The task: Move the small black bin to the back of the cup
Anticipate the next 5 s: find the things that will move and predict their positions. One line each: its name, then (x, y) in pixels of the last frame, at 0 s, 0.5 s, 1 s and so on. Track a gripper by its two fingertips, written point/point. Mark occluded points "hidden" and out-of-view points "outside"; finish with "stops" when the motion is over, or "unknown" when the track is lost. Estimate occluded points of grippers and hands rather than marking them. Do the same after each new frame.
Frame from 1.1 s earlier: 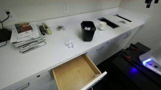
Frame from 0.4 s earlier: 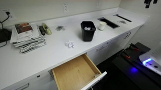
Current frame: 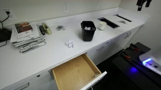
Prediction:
small black bin: (88, 31) (88, 31) (88, 31) (88, 31) (88, 31) (88, 31) (88, 31) (87, 30) (88, 27) (93, 21) (98, 19)
gripper: (146, 7)/(139, 11) (127, 14)/(118, 16) (112, 21)/(104, 22) (105, 24)/(97, 24) (104, 24)/(96, 24) (100, 26)/(92, 26) (96, 29)/(92, 29) (93, 29)/(92, 29) (93, 26)/(92, 25) (98, 21)/(97, 20) (103, 19)/(102, 19)

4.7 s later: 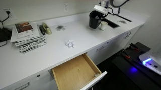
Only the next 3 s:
small black bin: (95, 20) (100, 19) (103, 21) stops
gripper: (100, 20)/(100, 20) (104, 19)/(104, 18) (107, 20)/(106, 20) (106, 21)/(106, 20) (108, 19)/(105, 17) (113, 14)/(108, 10) (117, 11)/(112, 7)

